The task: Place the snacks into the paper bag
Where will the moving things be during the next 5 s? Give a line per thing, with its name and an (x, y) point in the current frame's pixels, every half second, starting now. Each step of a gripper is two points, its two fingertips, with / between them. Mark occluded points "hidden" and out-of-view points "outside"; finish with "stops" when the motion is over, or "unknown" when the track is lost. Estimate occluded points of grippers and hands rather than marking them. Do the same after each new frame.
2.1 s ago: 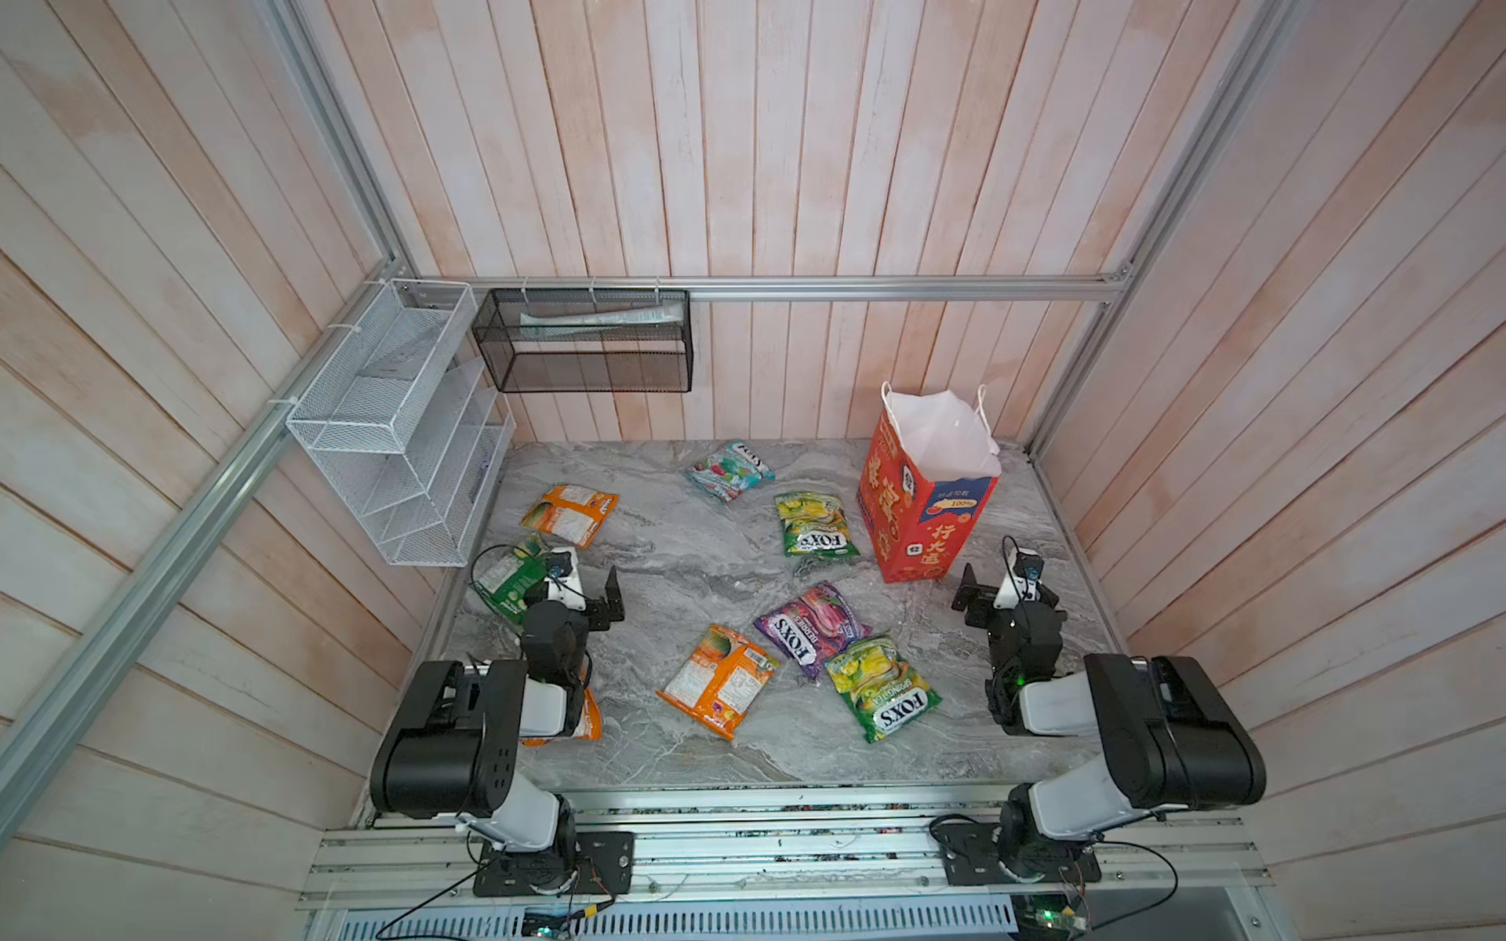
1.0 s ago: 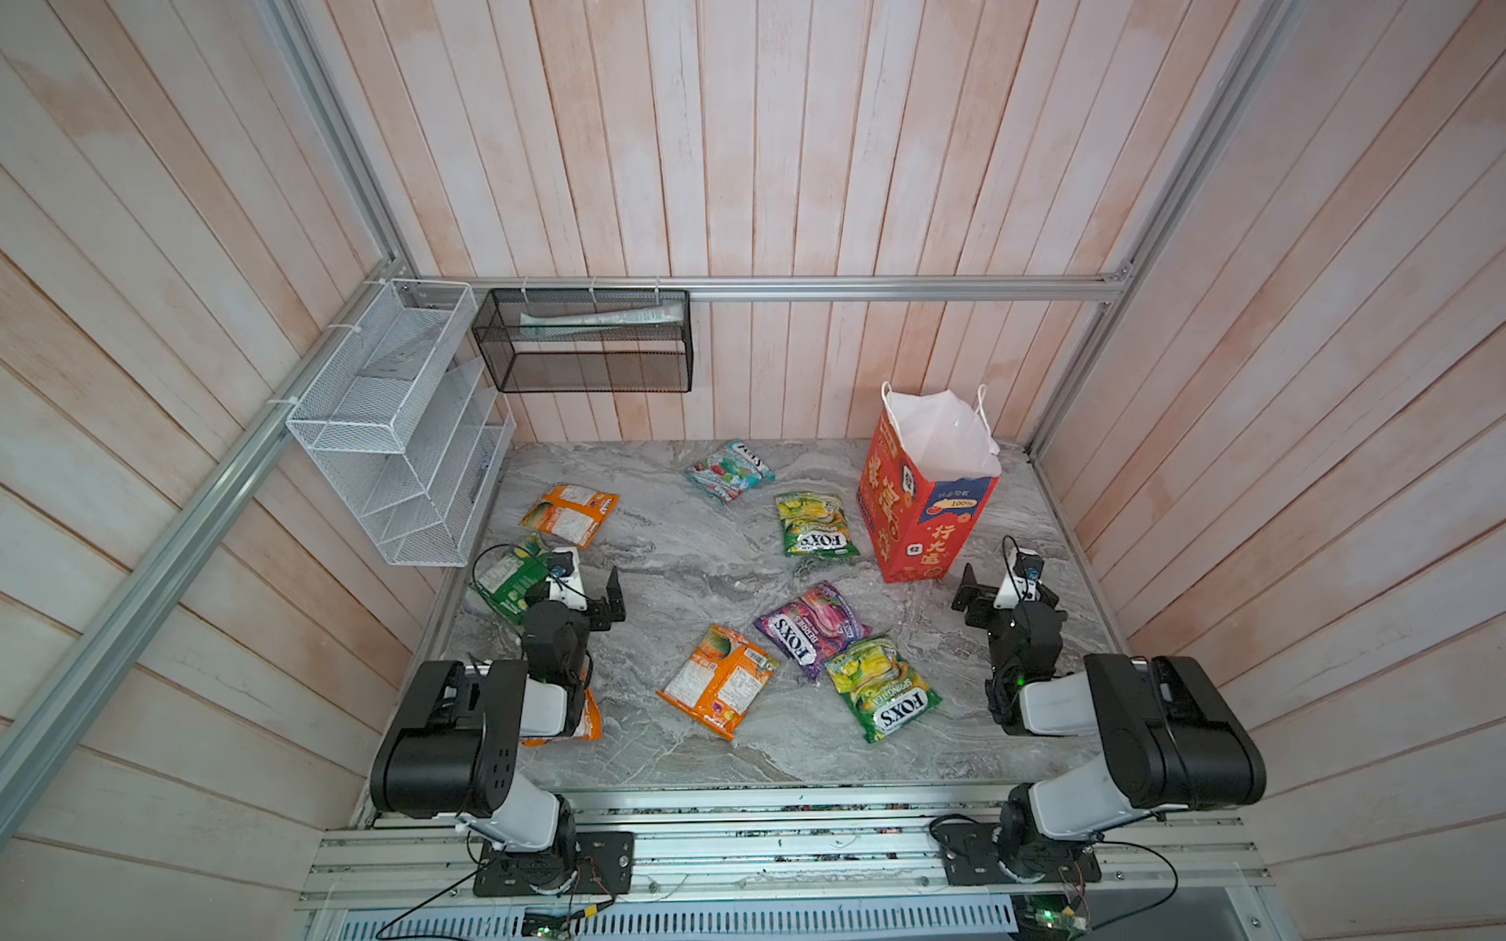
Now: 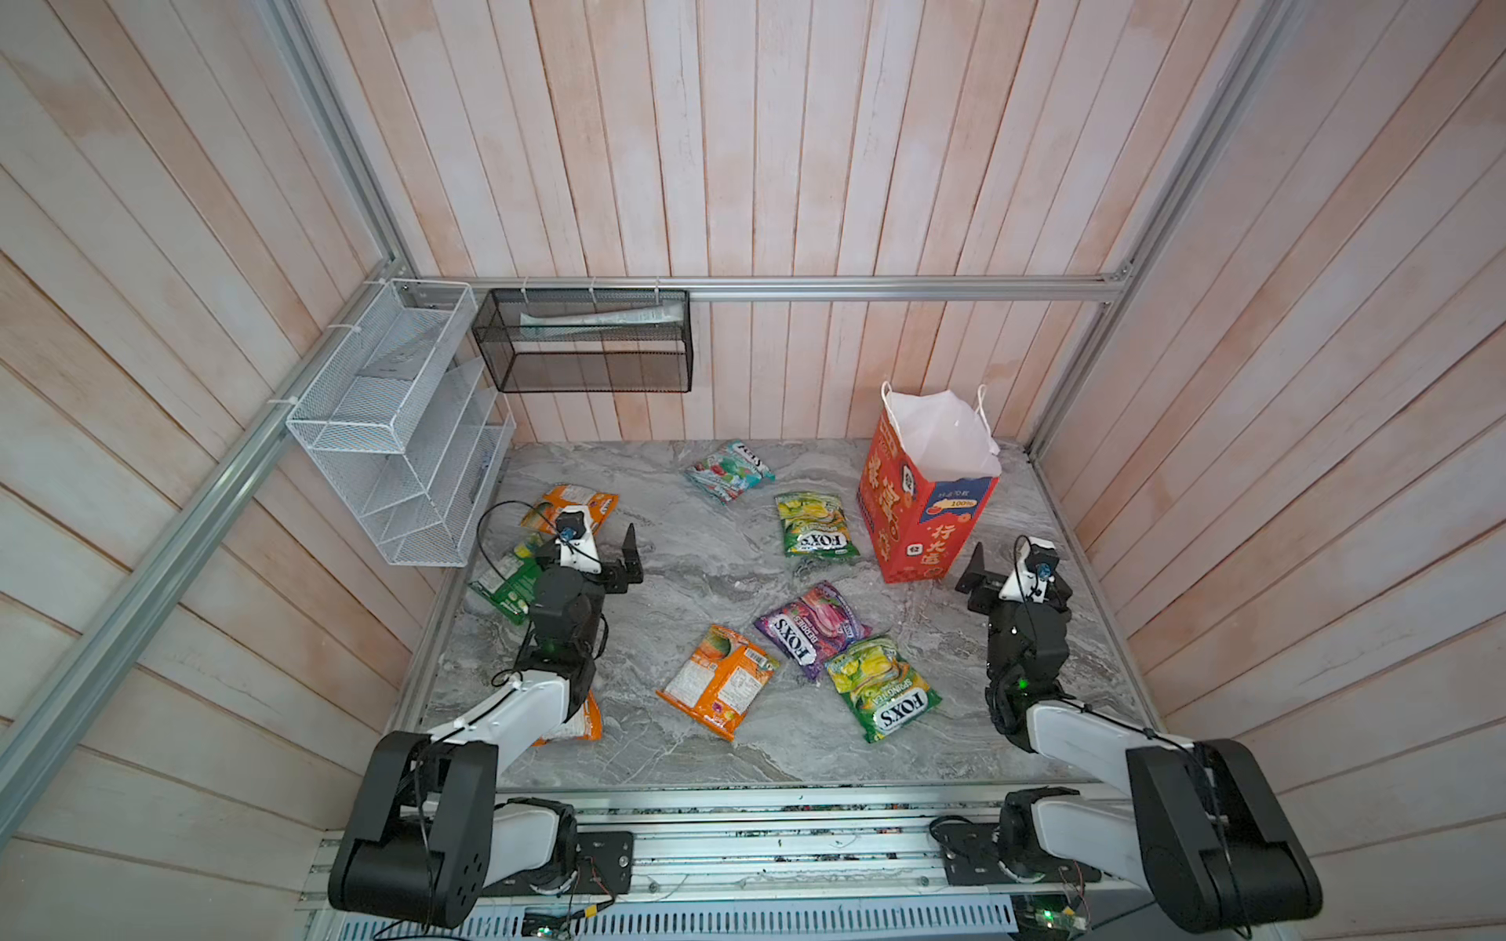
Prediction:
left gripper: (565, 522)/(633, 522) (617, 503)/(659, 506) (715, 590)/(748, 588) (724, 650)/(758, 643) (727, 678)/(762, 663) (730, 679)/(759, 666) (736, 671)/(750, 666) (728, 659)/(740, 658) (708, 649)/(718, 652) stops
right gripper: (979, 541)/(1042, 543) (993, 513)/(1050, 539) (981, 534)/(1033, 562) (980, 542)/(1032, 571) (982, 541)/(1034, 569) (984, 541)/(1035, 569) (984, 541)/(1035, 569) (982, 509)/(1027, 525) (967, 463)/(995, 449) (953, 463)/(976, 442) (948, 455)/(970, 432)

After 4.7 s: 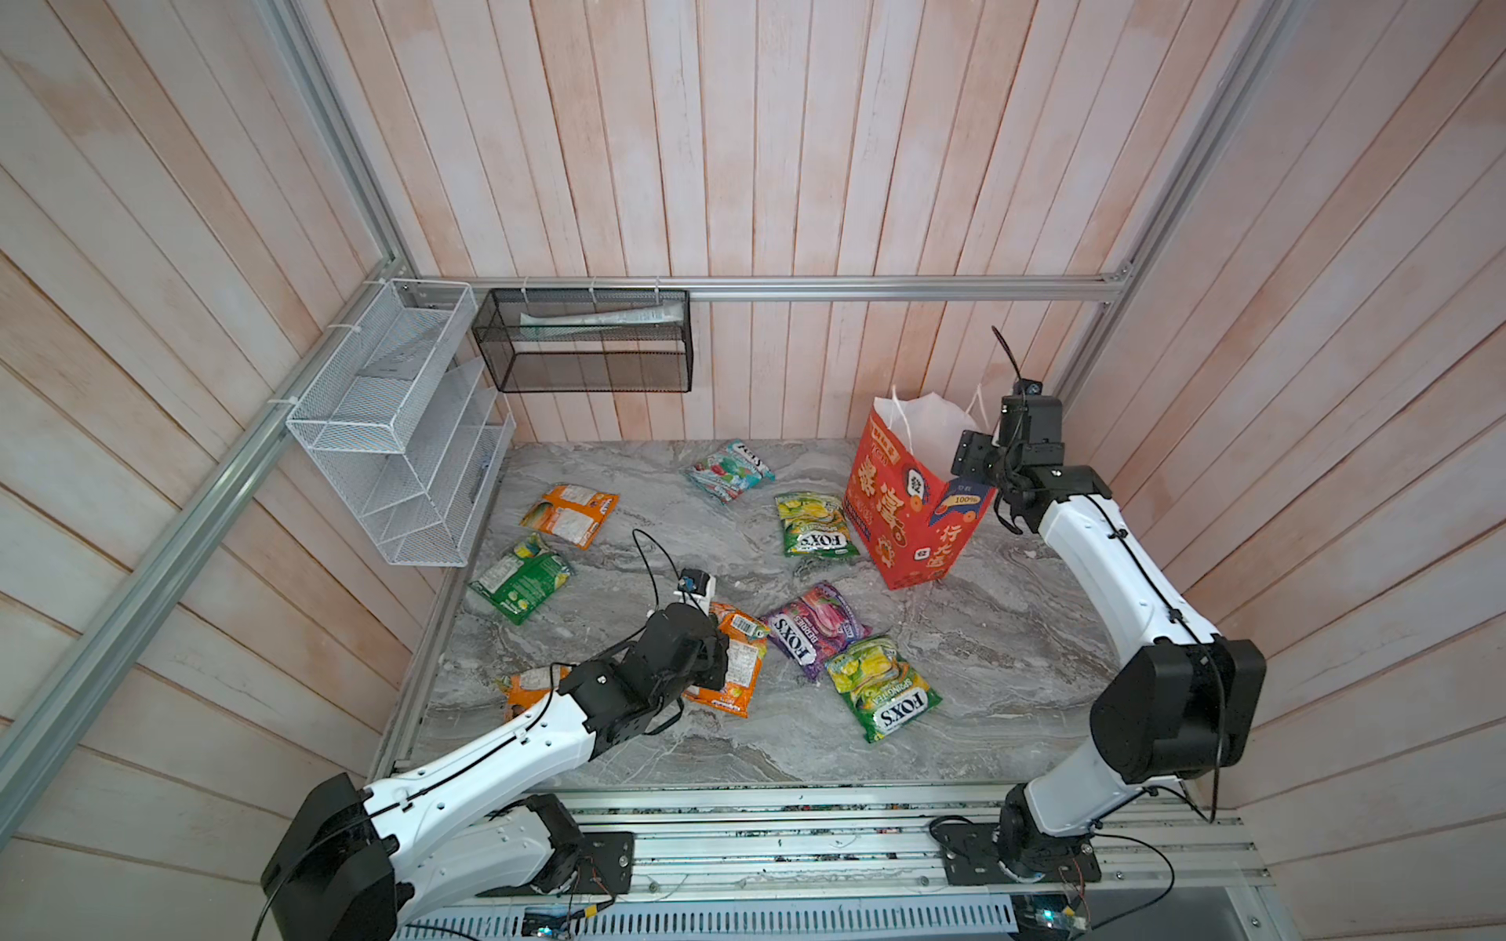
red paper bag: (918, 492) (918, 490) (912, 488) (883, 477) (829, 476) (752, 552) (725, 564) (706, 569) stops
orange snack packet: (725, 659) (730, 664) (732, 666) (717, 655) (678, 636) (602, 606) (658, 547) (717, 508) (711, 506) (705, 504) hidden
left gripper: (713, 652)/(722, 654) (719, 655)/(728, 658) (720, 656)/(730, 659) (701, 644)/(711, 647) (654, 620)/(664, 625) (566, 585)/(576, 587) (623, 522)/(632, 526) (682, 482)/(691, 488) (679, 480)/(690, 490) (676, 478)/(688, 493) (662, 469)/(699, 478)
right gripper: (953, 461)/(976, 440) (946, 452)/(967, 429) (947, 452)/(959, 436) (928, 463)/(934, 451) (880, 490)/(884, 478) (795, 553)/(797, 541) (769, 549)/(771, 537) (755, 543)/(757, 532) stops

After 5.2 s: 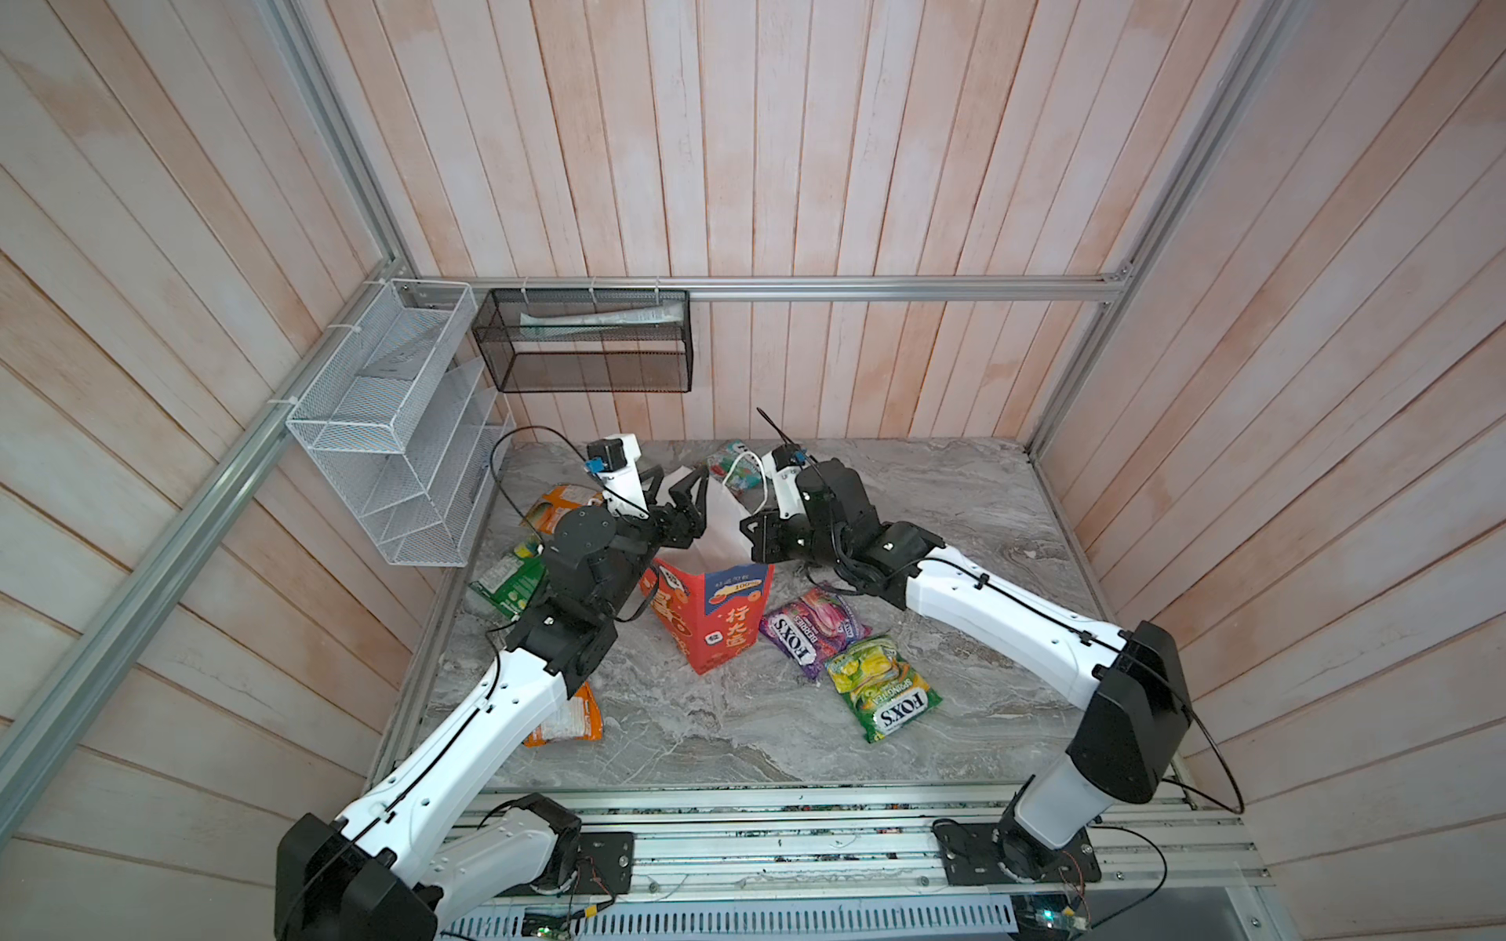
orange snack packet: (558, 706) (558, 706) (558, 706) (558, 706) (561, 703) (568, 696) (574, 686) (581, 671) (593, 642) (593, 585) (623, 519)
left gripper: (656, 468)/(706, 468) (624, 461)/(687, 456) (593, 579)/(638, 582) (560, 670)/(603, 677) (546, 700)/(593, 707) (557, 697)/(590, 702) (576, 686)/(589, 688) (585, 665)/(597, 668) (596, 634)/(606, 638) (597, 580)/(607, 585) (625, 513)/(635, 518)

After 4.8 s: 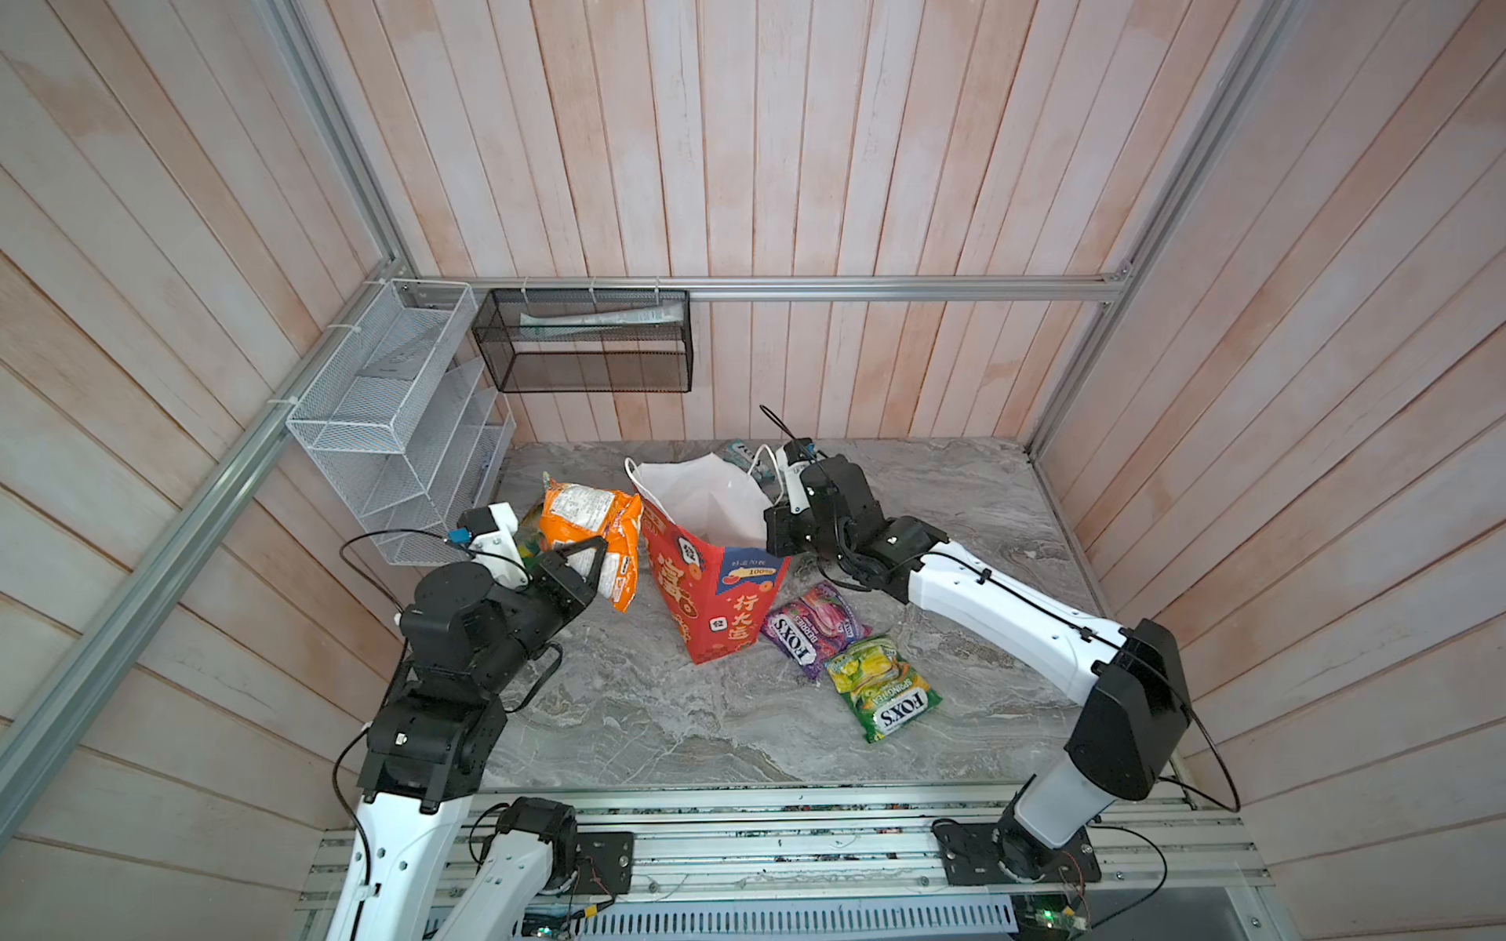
orange snack packet: (591, 543) (671, 482) (725, 456) (722, 482) (719, 507) (718, 522) hidden hidden hidden hidden hidden
left gripper: (595, 539)/(605, 543) (671, 475)/(680, 480) (718, 456)/(727, 463) (716, 479)/(725, 485) (714, 502)/(724, 507) (698, 519)/(711, 522) (661, 528)/(682, 528) (624, 537)/(654, 534) (590, 589)/(623, 580) (568, 603)/(608, 610) (554, 580)/(601, 606)

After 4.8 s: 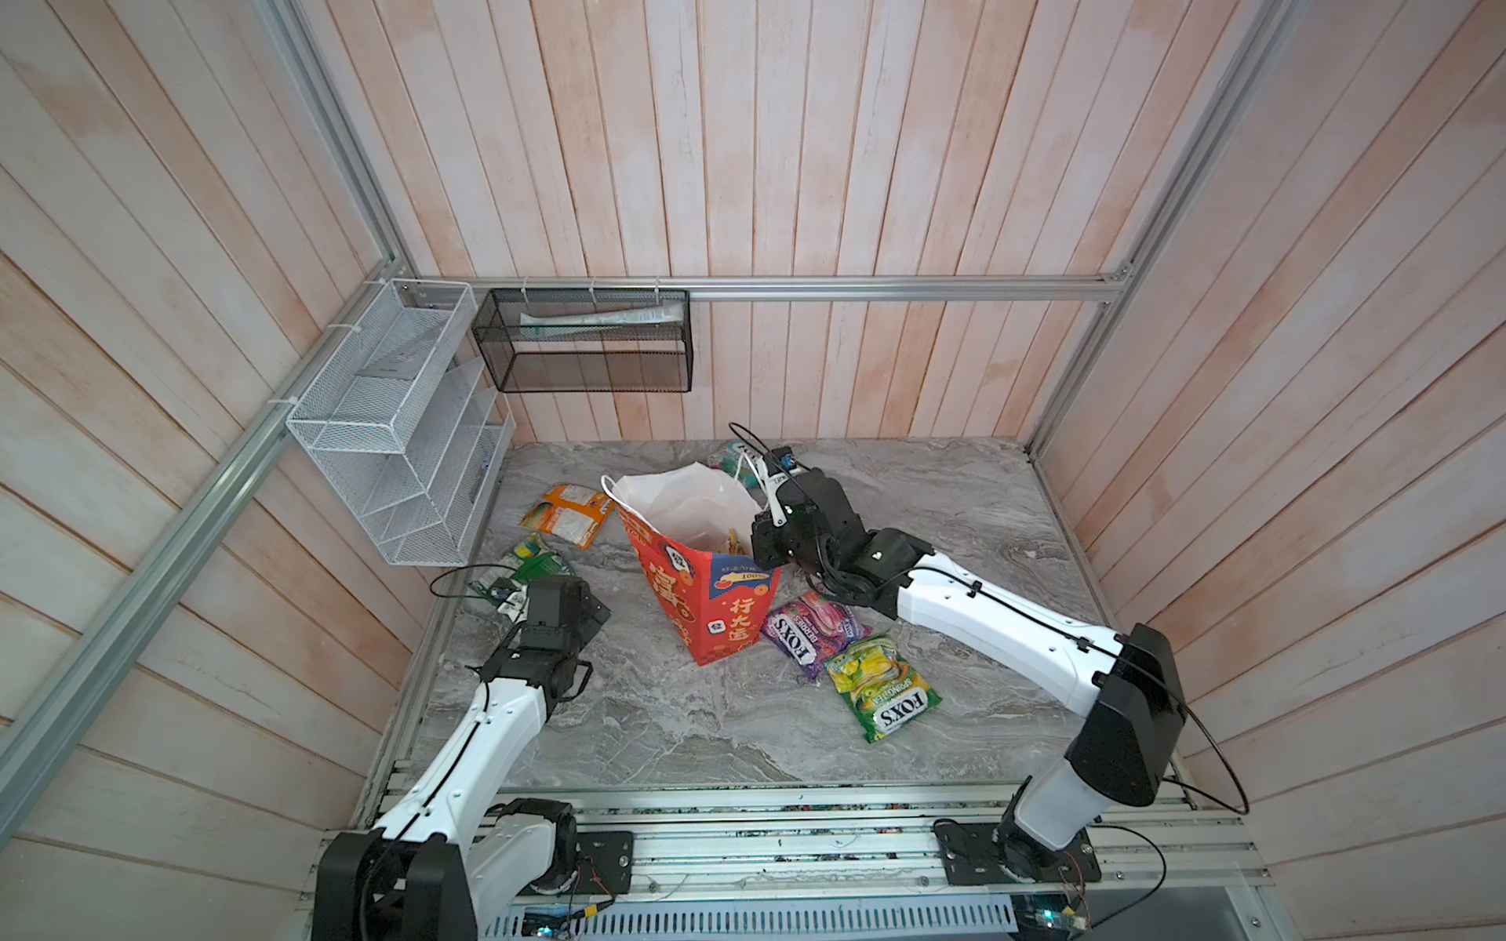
left gripper: (560, 586)/(607, 612) (546, 572)/(593, 599) (532, 558)/(579, 586) (541, 559)/(588, 590) (560, 572)/(605, 600) (568, 547)/(610, 564) (569, 544)/(608, 565) (558, 556)/(595, 586) (562, 568)/(590, 589) (573, 579)/(592, 590) (603, 569)/(622, 576)

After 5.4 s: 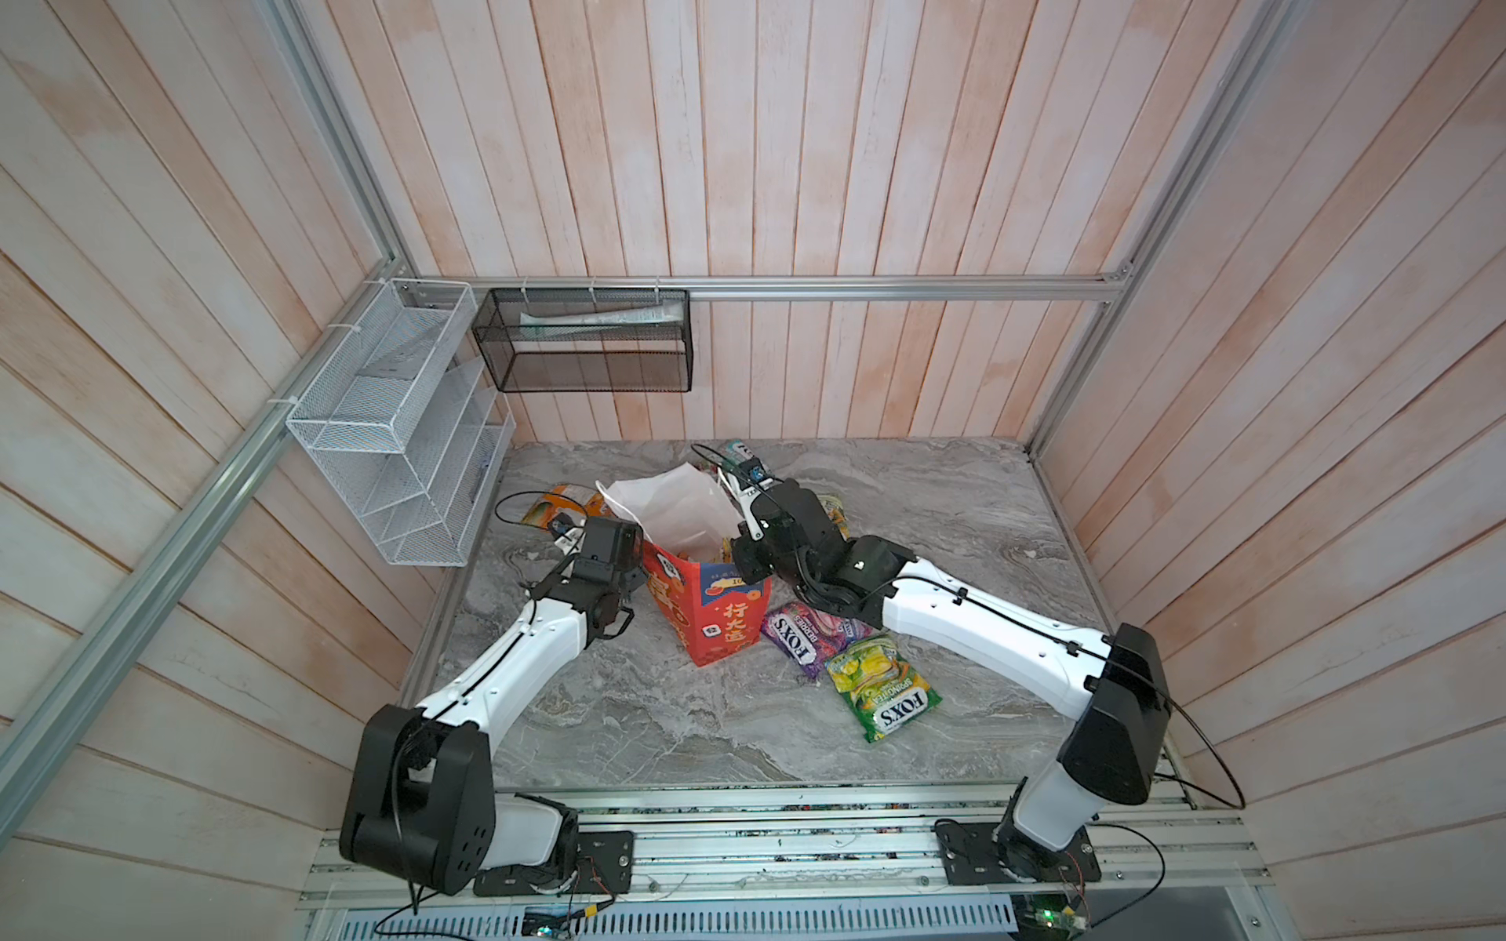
green snack packet: hidden (579, 586) (581, 588) (590, 588) (593, 586) (583, 574) (547, 554) (491, 537) (576, 501) (682, 470) (680, 487)
left gripper: (626, 567)/(642, 576) (610, 570)/(634, 592) (602, 572)/(631, 598) (592, 578)/(616, 600) (589, 583)/(602, 592) (580, 579)/(590, 586) (541, 570)/(552, 575) (490, 541)/(502, 543) (569, 494)/(581, 499) (678, 463)/(689, 470) (682, 482)/(694, 489)

